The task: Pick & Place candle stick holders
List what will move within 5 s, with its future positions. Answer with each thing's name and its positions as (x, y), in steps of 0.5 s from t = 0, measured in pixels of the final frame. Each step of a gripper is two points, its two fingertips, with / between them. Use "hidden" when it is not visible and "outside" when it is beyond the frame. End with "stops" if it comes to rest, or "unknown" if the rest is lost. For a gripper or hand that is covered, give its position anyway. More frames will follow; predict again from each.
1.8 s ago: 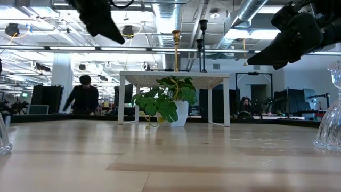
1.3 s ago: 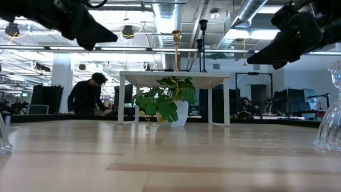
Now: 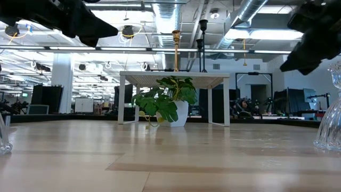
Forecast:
clear ribbed glass candle holder: (335, 109) (335, 109) (335, 109) (335, 109) (335, 109) (335, 109) (335, 109) (339, 116) (309, 100) (250, 71) (202, 50)
robot's left gripper: (116, 27)/(115, 27) (116, 27)/(115, 27) (116, 27)/(115, 27) (116, 28)/(115, 27) (116, 28)/(115, 27) (116, 28)/(115, 27) (116, 28)/(115, 27) (116, 28)/(115, 27) (117, 25)/(117, 25) (127, 19)/(127, 19) (151, 33)/(151, 33)
robot's right gripper: (281, 69)/(281, 69) (331, 77)/(331, 77) outside (338, 55)/(338, 55) outside outside outside outside (326, 70)/(325, 71) (256, 57)/(255, 58) (207, 33)/(207, 34)

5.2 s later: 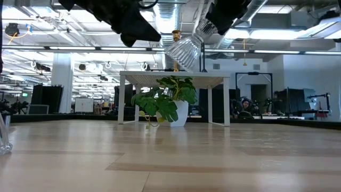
clear ribbed glass candle holder: (191, 45) (187, 44) (183, 43) (182, 44) (183, 48) (184, 51) (181, 53) (162, 35) (150, 34) (150, 54) (152, 59)
robot's left gripper: (157, 34)/(157, 34) (176, 35)/(175, 27) (192, 41)/(192, 29) (197, 39)/(197, 30) (197, 37)/(198, 29) (194, 42)/(195, 36) (194, 42)/(195, 37) (172, 22)/(173, 18) (154, 34)/(157, 32) (152, 55)/(155, 53) (156, 68)/(160, 66)
robot's right gripper: (203, 34)/(203, 35) (198, 34)/(198, 35) (196, 32)/(195, 33) (195, 31)/(195, 32) (195, 31)/(194, 33) (202, 26)/(199, 30) (228, 10)/(223, 19) (256, 13)/(255, 13) (270, 67)/(270, 67) (271, 73)/(271, 73) (271, 73)/(271, 73)

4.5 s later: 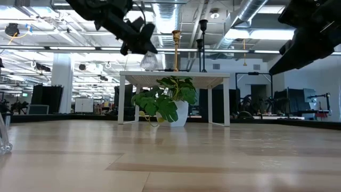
clear ribbed glass candle holder: (150, 54) (152, 59) (154, 64) (155, 65) (157, 64) (159, 63) (159, 63) (159, 63) (159, 63) (157, 63) (155, 63)
robot's left gripper: (152, 55)/(155, 53) (156, 68)/(160, 66) (154, 70)/(158, 69) (153, 71)/(158, 69) (152, 69)/(159, 66) (144, 51)/(149, 46) (133, 46)/(136, 42) (161, 49)/(161, 49) (169, 60)/(169, 60) (166, 61)/(166, 61) (161, 64)/(161, 64)
robot's right gripper: (271, 73)/(271, 73) (271, 73)/(271, 73) (271, 73)/(271, 73) (272, 73)/(272, 73) (272, 73)/(272, 73) (271, 73)/(271, 73) (268, 70)/(268, 70) stops

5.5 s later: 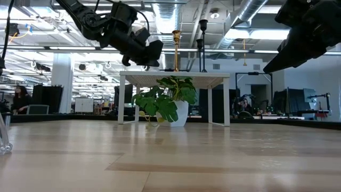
robot's left gripper: (158, 66)/(158, 66) (160, 65)/(160, 65) (152, 50)/(152, 50) (111, 10)/(111, 10) (58, 32)/(58, 32) (20, 55)/(20, 55) outside outside (20, 86)/outside (24, 95)/outside (35, 88)/outside
robot's right gripper: (265, 71)/(265, 71) (265, 71)/(265, 71) (265, 71)/(265, 71) (264, 69)/(264, 69) (264, 74)/(264, 74) (255, 74)/(255, 74) (246, 73)/(246, 73) stops

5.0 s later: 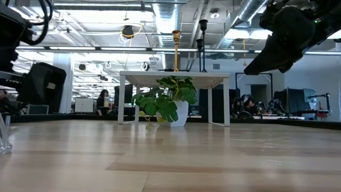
clear ribbed glass candle holder: (2, 131) (2, 131) (2, 131) (2, 131) (2, 131) (3, 110) (4, 97) (11, 91) (30, 75) (76, 47) (119, 31)
robot's left gripper: (35, 88)/outside (1, 104)/outside (8, 61)/outside (13, 44)/outside (14, 62)/outside (5, 75)/outside outside outside (51, 51)/(8, 33) (99, 23)/(80, 8) (131, 17)/(123, 6)

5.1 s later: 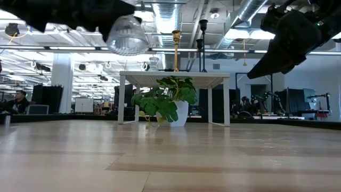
clear ribbed glass candle holder: (127, 28) (135, 37) (142, 47) (149, 56) (150, 58) stops
robot's left gripper: (137, 15)/(131, 5) (157, 28)/(159, 24) (152, 40)/(155, 38) (151, 55)/(155, 53) (155, 60)/(159, 59) (153, 60)/(158, 58) (152, 60)/(160, 57) (151, 60)/(162, 56) (151, 61)/(163, 56) (151, 61)/(163, 56) (154, 52)/(165, 46)
robot's right gripper: (249, 77)/(249, 77) (252, 80)/(252, 80) (253, 82)/(253, 82) stops

